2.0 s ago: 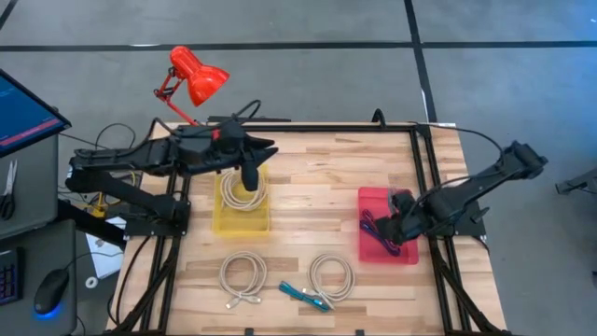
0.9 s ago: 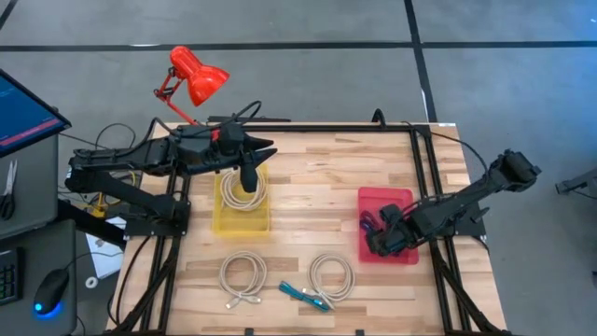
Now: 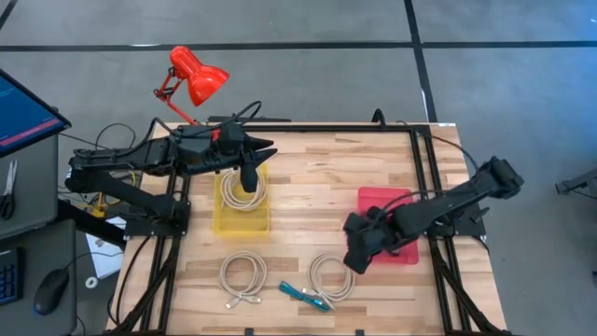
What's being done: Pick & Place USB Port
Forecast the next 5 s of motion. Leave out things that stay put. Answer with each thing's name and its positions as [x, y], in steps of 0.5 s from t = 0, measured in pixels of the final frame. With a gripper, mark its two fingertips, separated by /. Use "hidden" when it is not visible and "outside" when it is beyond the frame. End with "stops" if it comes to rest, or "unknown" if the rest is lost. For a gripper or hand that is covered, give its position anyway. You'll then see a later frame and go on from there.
coiled white USB cable: [331, 279] [331, 279] [331, 279] [331, 279] [330, 279] [321, 275] [308, 254] [303, 214] [301, 193] [302, 186] [300, 186]
robot's left gripper: [274, 143]/[277, 150] [274, 143]/[277, 150] [274, 144]/[277, 150] [273, 145]/[276, 152] [273, 145]/[276, 151] [273, 145]/[276, 152] [273, 145]/[276, 151] [270, 150]/[273, 156] [286, 163]/[289, 168] [290, 168]/[292, 172] [290, 167]/[292, 171]
robot's right gripper: [350, 249]/[355, 239] [338, 264]/[343, 251] [336, 267]/[340, 255] [334, 263]/[338, 253] [335, 259]/[336, 257] [325, 259]/[325, 258] [312, 239]/[312, 238] [314, 193]/[315, 192] [318, 168]/[319, 167] [317, 164]/[318, 162] [313, 179]/[314, 178]

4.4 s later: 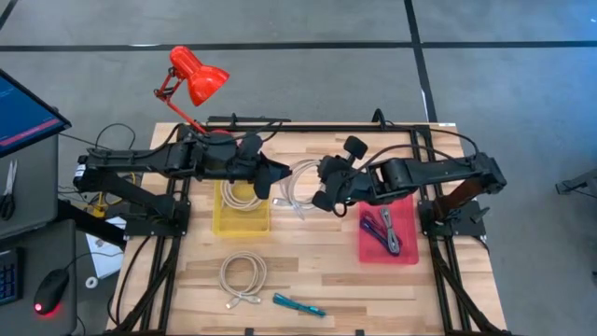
coiled white USB cable: [302, 186] [300, 186] [299, 186] [297, 185] [297, 180] [297, 177] [297, 175] [291, 177] [274, 187] [257, 197] [243, 207]
robot's left gripper: [289, 168]/[292, 172] [290, 167]/[292, 171] [290, 168]/[292, 171] [290, 167]/[292, 171] [290, 167]/[292, 171] [291, 171]/[291, 172] [291, 170]/[291, 170] [283, 163]/[283, 164] [253, 153]/[254, 153] [244, 184]/[244, 185] [239, 201]/[239, 201]
robot's right gripper: [318, 164]/[319, 163] [313, 176]/[314, 174] [314, 172]/[315, 171] [314, 161]/[314, 160] [313, 155]/[313, 154] [312, 155]/[314, 153] [314, 167]/[319, 156] [335, 167]/[342, 153] [370, 158]/[378, 149] stops

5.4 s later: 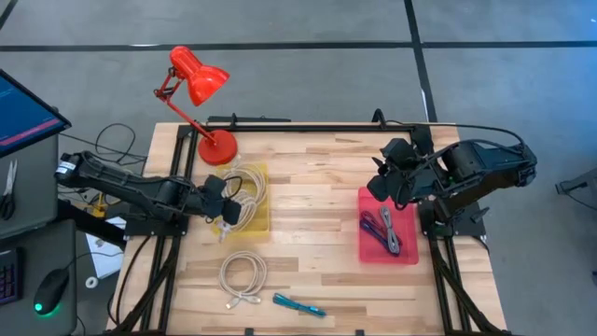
robot's left gripper: [235, 203]/[238, 204] [237, 199]/[244, 203] [259, 181]/[262, 187] [255, 169]/[255, 173] [251, 168]/[250, 173] [258, 172]/[257, 177] [265, 174]/[265, 179] [262, 180]/[261, 185] [257, 201]/[255, 207] [256, 209]/[255, 216] [254, 223]/[253, 229]
robot's right gripper: [374, 158]/[380, 151] [374, 158]/[380, 151] [374, 158]/[380, 151] [374, 159]/[380, 151] [374, 155]/[381, 148] [376, 130]/[384, 125] [381, 106]/[391, 103] [353, 136]/[359, 129] [345, 172]/[349, 165] [342, 202]/[345, 194] [330, 234]/[332, 226]

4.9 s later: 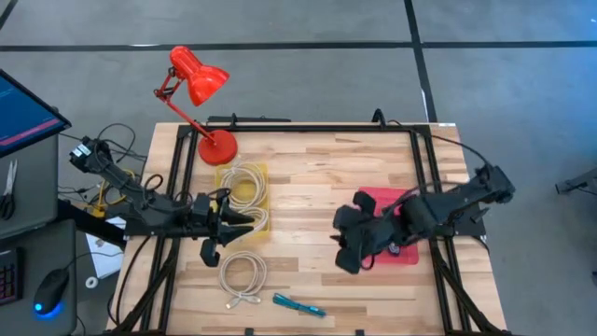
teal USB cable: [298, 304] [298, 304] [298, 304] [298, 304] [298, 304] [298, 304] [298, 304] [298, 304] [299, 302] [300, 287] [319, 251]
robot's left gripper: [255, 221]/[254, 228] [249, 232]/[249, 236] [236, 253]/[234, 257] [233, 257]/[232, 260] stops
robot's right gripper: [331, 232]/[334, 224] [323, 254]/[326, 246] [308, 273]/[310, 265] [315, 289]/[317, 281] [310, 296]/[312, 291] [307, 301]/[311, 290] [306, 311]/[311, 301] [312, 316]/[315, 307] [313, 317]/[316, 310] [314, 305]/[314, 305] [329, 264]/[329, 263]

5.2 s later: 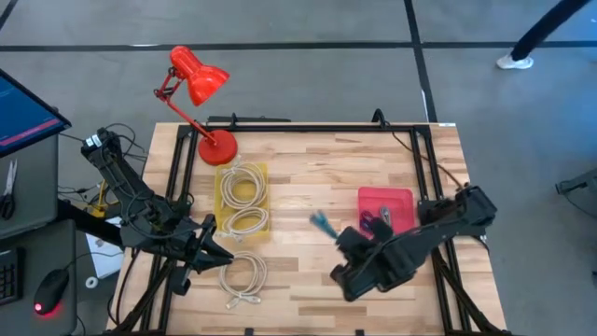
teal USB cable: [331, 232] [365, 217] [383, 217] [385, 221] [386, 227] [386, 229] stops
robot's left gripper: [233, 258]/[231, 262] [233, 258]/[231, 262] [233, 257]/[232, 260] [233, 257]/[232, 260] [233, 257]/[232, 260] [233, 257]/[232, 260] [233, 257]/[232, 260] [233, 256]/[231, 260] [236, 253]/[236, 254] [224, 256]/[224, 256] [220, 258]/[220, 258]
robot's right gripper: [344, 246]/[344, 245] [372, 230]/[372, 229] [388, 234]/[389, 234] [390, 238]/[390, 238] [393, 242]/[393, 242] [385, 246]/[394, 243] [366, 259]/[374, 252] [334, 271]/[336, 263] [320, 249]/[321, 244] [321, 247]/[322, 243] [320, 241]/[322, 237]

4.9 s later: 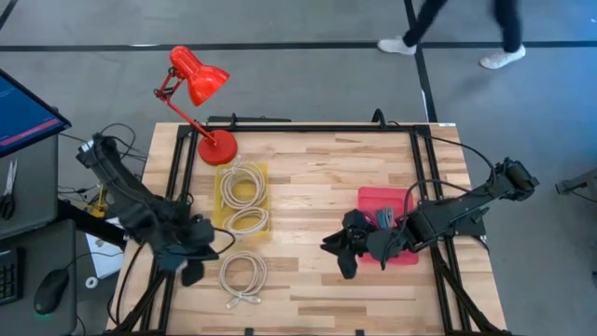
coiled white USB cable: [243, 277] [243, 277] [243, 277] [243, 278] [243, 283] [243, 280] [243, 249] [244, 214] [243, 196] stops
robot's left gripper: [218, 257]/[218, 257] [217, 273]/[218, 274] [223, 262]/[230, 272] [222, 258]/[230, 269] [229, 265]/[230, 267] [236, 267]/[236, 268] [241, 237]/[241, 238] [238, 189]/[239, 189] [226, 177]/[227, 178] [219, 189]/[220, 189] [219, 187]/[227, 190]
robot's right gripper: [320, 243]/[322, 238] [320, 239]/[322, 235] [321, 240]/[323, 235] [321, 240]/[323, 235] [322, 239]/[324, 234] [322, 237]/[324, 232] [320, 229]/[323, 225] stops

